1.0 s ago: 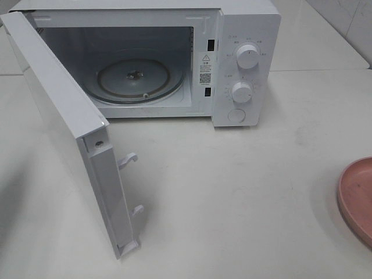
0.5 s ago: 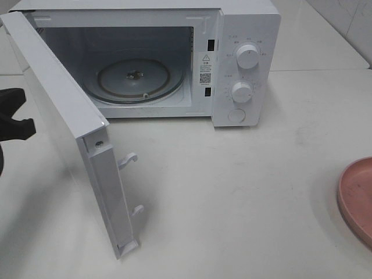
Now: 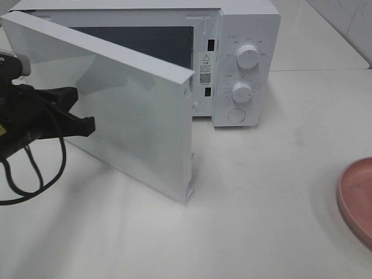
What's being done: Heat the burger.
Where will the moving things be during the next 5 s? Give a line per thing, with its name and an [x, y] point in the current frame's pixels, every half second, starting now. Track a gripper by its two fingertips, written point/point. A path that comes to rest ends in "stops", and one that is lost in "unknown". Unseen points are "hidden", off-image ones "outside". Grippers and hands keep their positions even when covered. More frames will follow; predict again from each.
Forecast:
white microwave door: [106, 102] [116, 77] [117, 72] stops
black robot gripper: [94, 125]/[77, 94] [146, 91]/[126, 65] [176, 77]/[154, 58] [184, 75]/[160, 59] [183, 130]/[176, 103] [109, 171]/[64, 154] outside outside outside outside outside

